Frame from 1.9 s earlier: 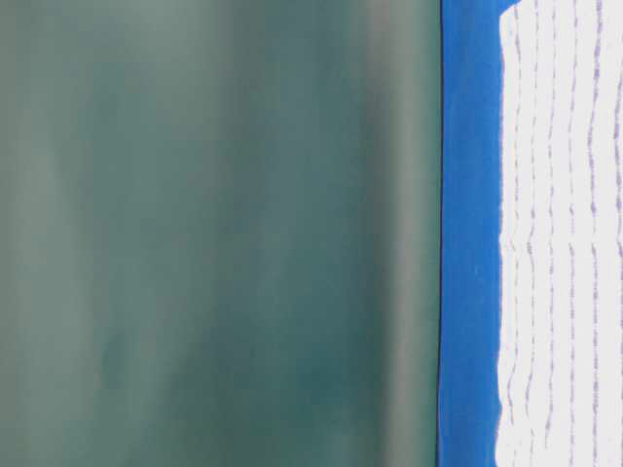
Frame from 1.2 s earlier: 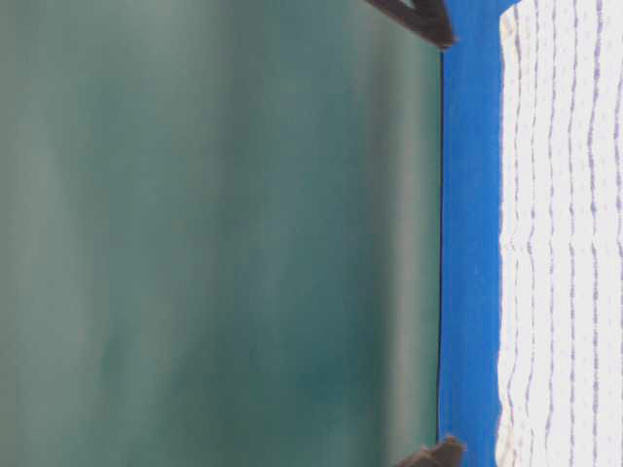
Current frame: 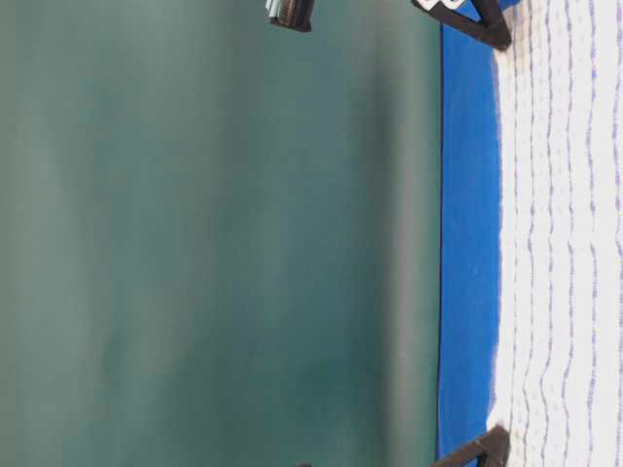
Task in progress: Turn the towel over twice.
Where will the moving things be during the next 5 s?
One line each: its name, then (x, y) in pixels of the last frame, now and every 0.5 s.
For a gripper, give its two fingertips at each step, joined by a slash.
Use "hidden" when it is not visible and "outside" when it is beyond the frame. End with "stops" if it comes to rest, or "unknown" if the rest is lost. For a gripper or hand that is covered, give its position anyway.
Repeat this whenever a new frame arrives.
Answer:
blue-striped white towel: (568, 236) (497, 232) (425, 227) (353, 219) (365, 213) (451, 227) (541, 232) (556, 233) (569, 233) stops
left gripper: (498, 428)/(506, 435) (364, 399)/(371, 405) (257, 385)/(264, 390) (191, 393)/(200, 398) (205, 406)/(216, 413) (281, 446)/(293, 453) outside outside outside outside outside
right gripper: (501, 49)/(509, 42) (383, 56)/(390, 50) (276, 54)/(283, 48) (187, 38)/(195, 33) (176, 22)/(185, 16) outside outside outside outside outside outside

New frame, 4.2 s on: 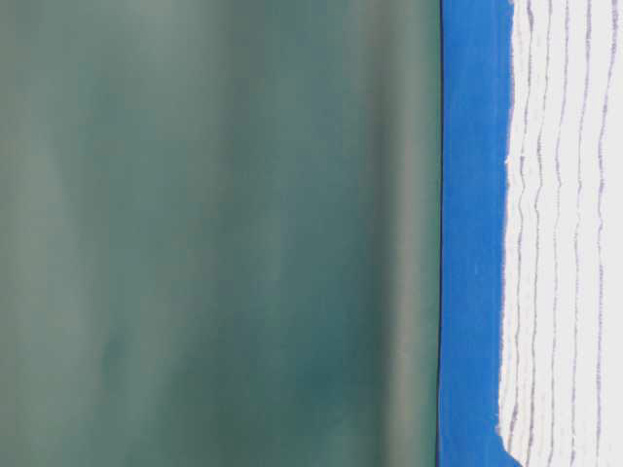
blue-striped white towel: (570, 233) (570, 233) (570, 233) (570, 233) (570, 233) (570, 233) (567, 235) (530, 239) (445, 244) (369, 240) (327, 233)
left gripper: outside outside outside (328, 437)/(352, 445) (439, 417)/(466, 423) (505, 411)/(514, 419) (503, 416)/(511, 424) (442, 410)/(449, 417) (303, 385)/(311, 391) (221, 370)/(230, 374) (182, 382)/(191, 386)
right gripper: outside outside outside outside (463, 16)/(474, 9) (523, 23)/(531, 15) (515, 27)/(524, 19) (463, 40)/(472, 32) (339, 71)/(347, 65) (243, 88)/(251, 82) (195, 70)/(203, 64)

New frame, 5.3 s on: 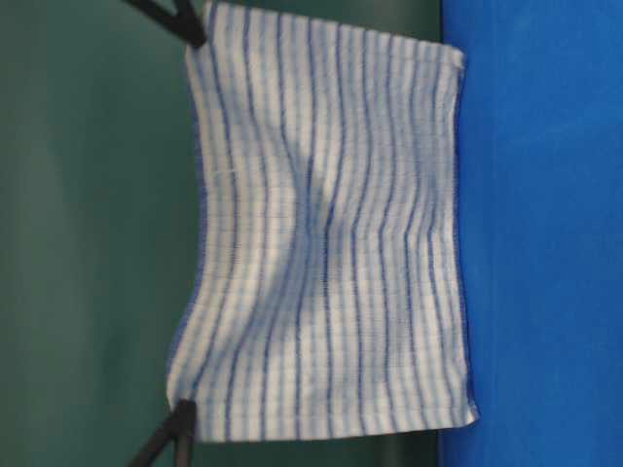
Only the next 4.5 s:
blue-striped white towel: (325, 233) (415, 233) (506, 232) (562, 232) stops

